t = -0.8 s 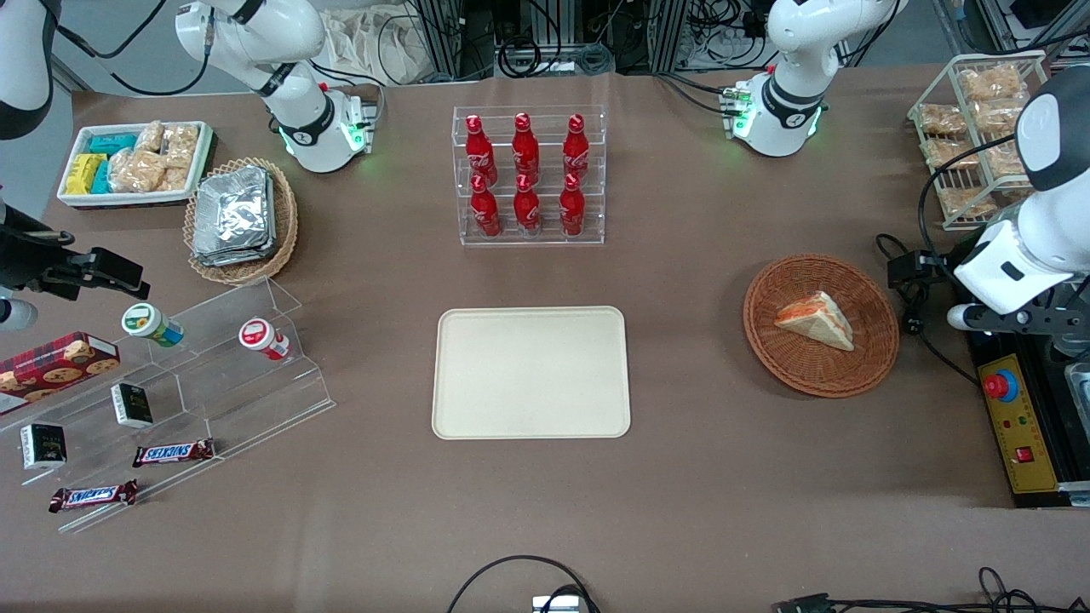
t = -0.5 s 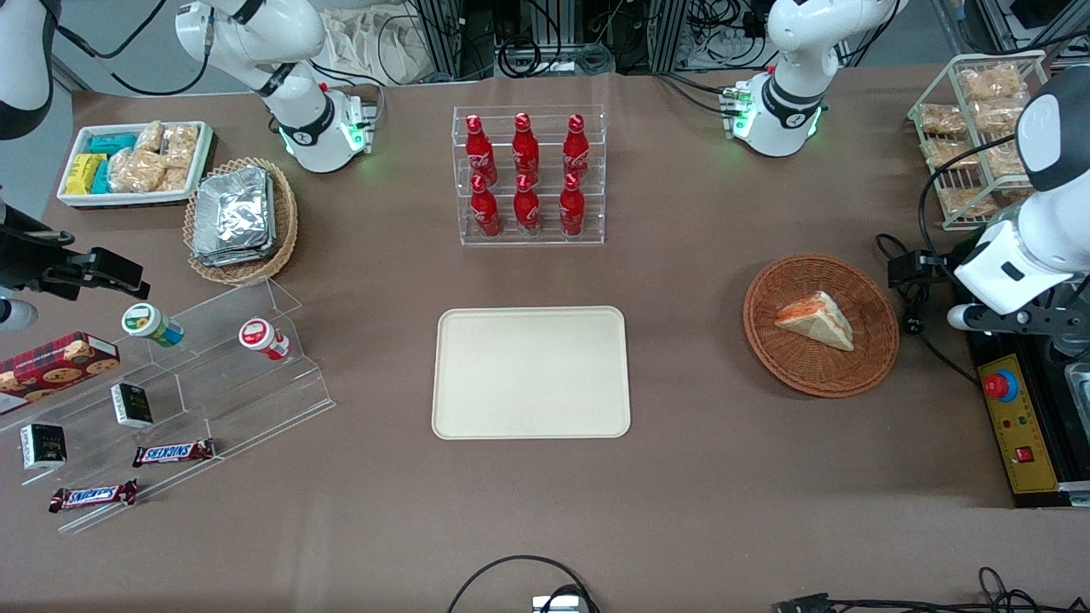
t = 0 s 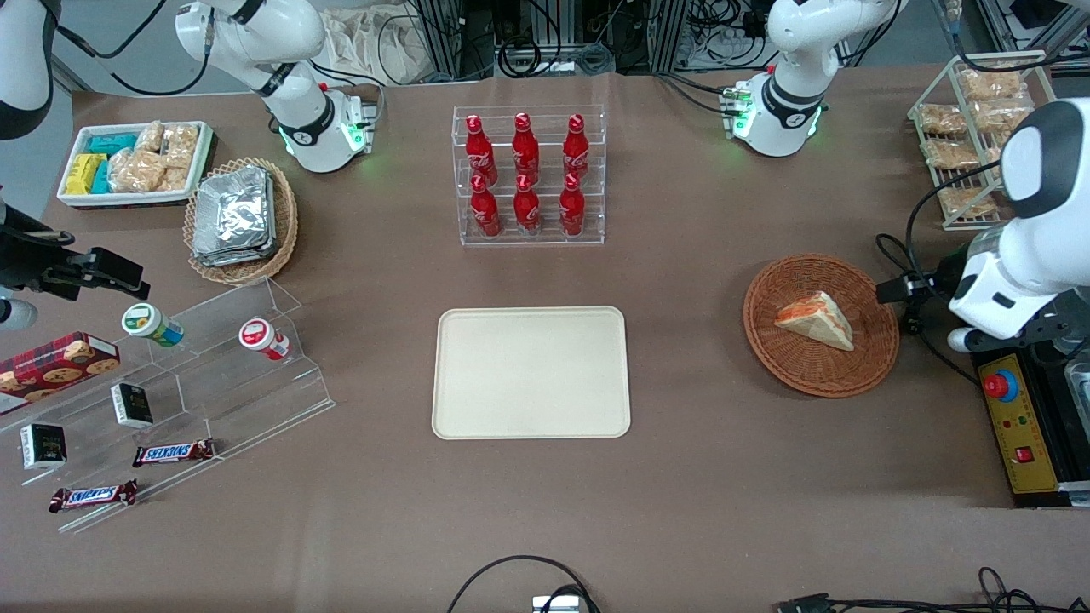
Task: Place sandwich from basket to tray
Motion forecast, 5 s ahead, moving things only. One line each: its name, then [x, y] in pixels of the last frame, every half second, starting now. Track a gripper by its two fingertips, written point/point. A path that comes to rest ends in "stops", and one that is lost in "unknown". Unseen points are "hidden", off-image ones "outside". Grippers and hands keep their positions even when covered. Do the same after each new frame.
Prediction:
wrapped triangular sandwich: [817, 320] [817, 320] [817, 320] [817, 320] [817, 320] [818, 321] [820, 324] [802, 319] [681, 355] hidden hidden
gripper: [882, 296]/[939, 285] [844, 321]/[880, 288] [834, 326]/[856, 287] [820, 333]/[837, 292] [805, 330]/[822, 290] [802, 325]/[814, 298] [809, 323]/[814, 309] [803, 308]/[810, 299] [673, 327]/[684, 325] [587, 363]/[597, 362] [601, 338]/[609, 338]

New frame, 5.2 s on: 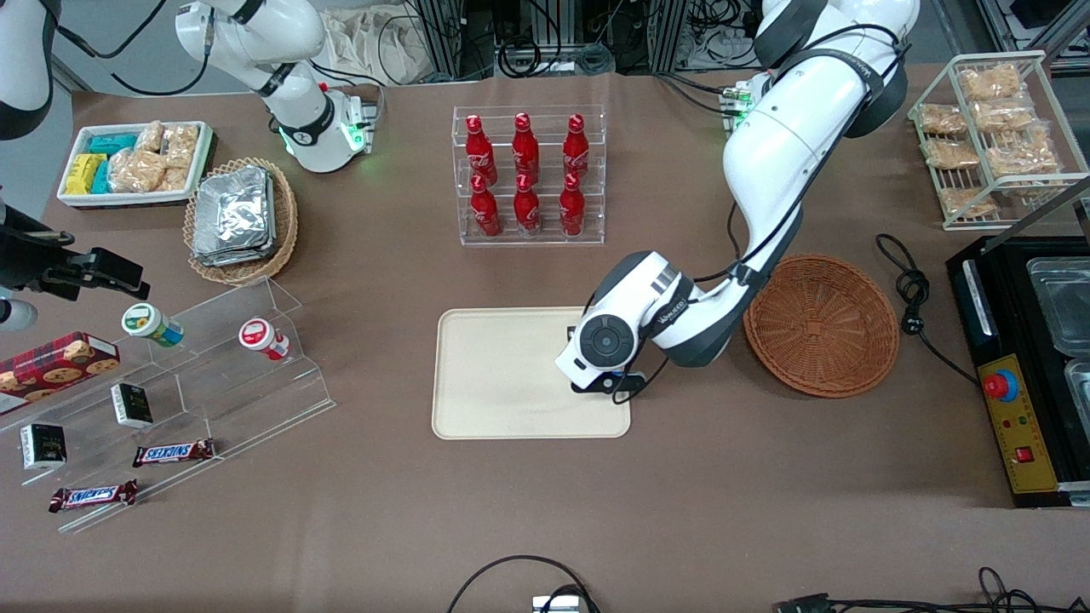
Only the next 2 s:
gripper: [599, 332]/[612, 331] [598, 350]/[643, 341] [674, 349]/[725, 333] [755, 291]/[809, 284] [849, 282]/[908, 277]

